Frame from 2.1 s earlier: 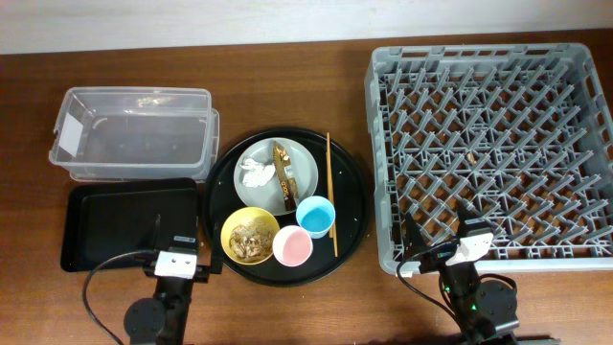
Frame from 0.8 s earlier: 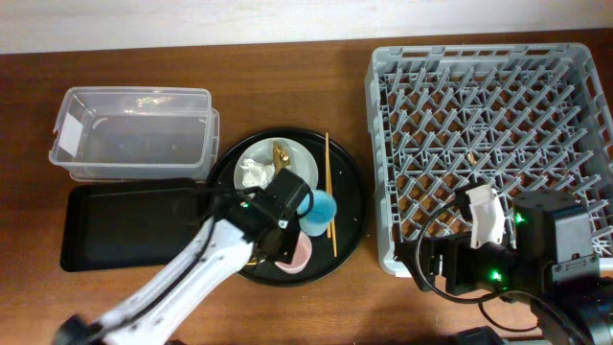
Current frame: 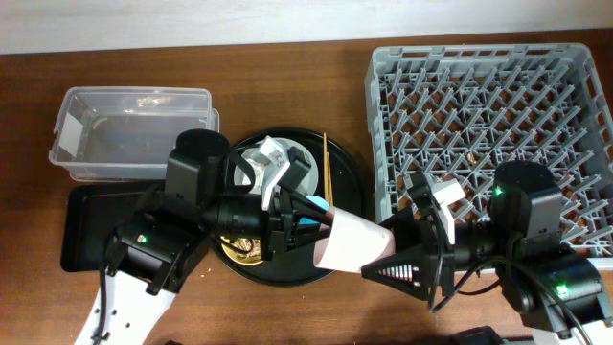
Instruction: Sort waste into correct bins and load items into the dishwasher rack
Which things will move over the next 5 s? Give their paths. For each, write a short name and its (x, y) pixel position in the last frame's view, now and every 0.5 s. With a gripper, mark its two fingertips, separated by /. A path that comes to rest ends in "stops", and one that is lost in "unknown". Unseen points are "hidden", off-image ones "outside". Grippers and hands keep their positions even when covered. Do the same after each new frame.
pink cup: (352, 241) (414, 219) (438, 210) stops
blue cup: (311, 217) (311, 217) (310, 216) (365, 213) (449, 208) (500, 206) (487, 207) stops
yellow bowl: (250, 236) (250, 236) (250, 236) (250, 236) (250, 236) (250, 236) (249, 238) (214, 223) (166, 199) (171, 202) (185, 208)
food scraps: (251, 240) (251, 240) (251, 240) (251, 240) (251, 240) (251, 240) hidden hidden (156, 230) (159, 228) (160, 225)
left gripper: (331, 216)/(329, 233) (292, 219)/(297, 238) (292, 222)/(298, 227) (305, 217)/(311, 221) (315, 214)/(315, 222) (318, 215)/(315, 227) (286, 238)/(292, 246) (226, 224)/(231, 230) (161, 191)/(160, 198) (166, 193)/(165, 200) (180, 199)/(179, 207)
right gripper: (362, 271)/(379, 224) (406, 228)/(433, 218) (432, 250)/(436, 238) (454, 249)/(455, 241) (480, 218)/(495, 226) (491, 195)/(513, 212) (456, 248)/(457, 240) (445, 272)/(437, 253) stops

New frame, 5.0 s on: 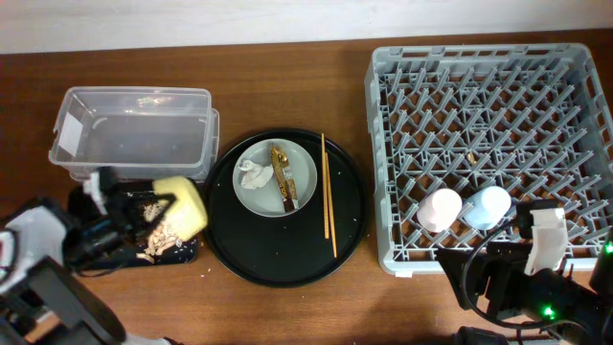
yellow bowl: (181, 206) (242, 239) (254, 244) stops
crumpled white tissue: (256, 172) (256, 172) hidden (173, 140) (172, 132) stops
gold wrapper: (284, 176) (284, 176) (284, 176) (284, 176) (283, 179) (178, 138) (173, 136) stops
wooden chopstick: (325, 186) (325, 186) (325, 186) (325, 186) (325, 186) (325, 186) (325, 186) (325, 186) (325, 186) (317, 181) (305, 173)
left gripper: (174, 196)/(172, 204) (258, 236)/(272, 241) (256, 170)/(258, 185) (180, 127)/(182, 144) (277, 195)/(289, 195) (184, 129)/(187, 147) (264, 184)/(293, 200) (192, 184)/(247, 215) (194, 206)/(249, 229) (199, 216)/(252, 235) (199, 216)/(252, 235)
right gripper: (445, 268)/(438, 249) (445, 268)/(438, 249) (445, 268)/(438, 248) (445, 268)/(438, 248) (445, 268)/(438, 248) (445, 268)/(438, 248) (448, 267)/(440, 247) (447, 267)/(440, 248) (449, 260)/(442, 240) (421, 247)/(417, 230) (373, 231)/(374, 219)

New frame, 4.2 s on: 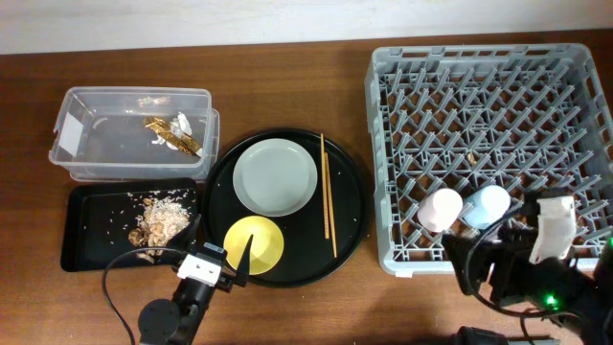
pink cup: (439, 210) (439, 210) (439, 210) (439, 210) (439, 210) (436, 209) (435, 208) (435, 208) hidden (452, 215) (452, 215)
yellow bowl: (254, 244) (254, 244) (254, 244) (254, 244) (254, 244) (254, 244) (254, 245) (255, 245) (255, 245) (294, 217) (445, 121)
wooden chopstick: (325, 186) (313, 178) (300, 169) (288, 161) (375, 139) hidden hidden hidden (400, 172) stops
wooden chopstick: (331, 204) (333, 204) (334, 204) (335, 204) (335, 204) (335, 204) (335, 206) (381, 182) (400, 179) stops
right gripper: (450, 257)/(443, 236) (402, 241)/(399, 226) (353, 224)/(356, 215) (305, 208)/(313, 205) (373, 174)/(383, 174) (354, 199)/(367, 198) (330, 225)/(343, 223) (375, 189)/(388, 189) (348, 197)/(359, 183) (315, 209)/(324, 197) (414, 125)/(424, 113)

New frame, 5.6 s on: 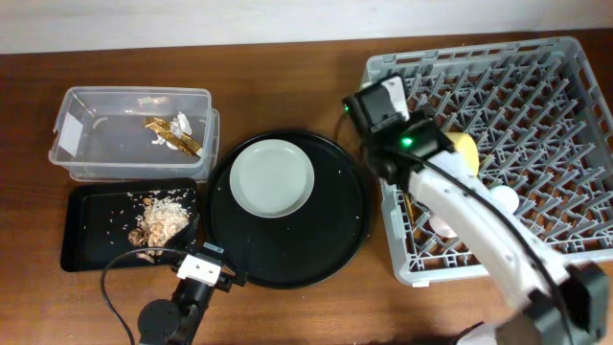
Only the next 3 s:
grey plate: (272, 178) (298, 161) (394, 119) (477, 85) (473, 85) stops
right gripper: (381, 165)/(397, 149) (348, 167)/(356, 155) (408, 133)/(416, 126) (454, 131)/(467, 114) (388, 212)/(403, 167) (416, 218)/(466, 195) (418, 214)/(474, 201)

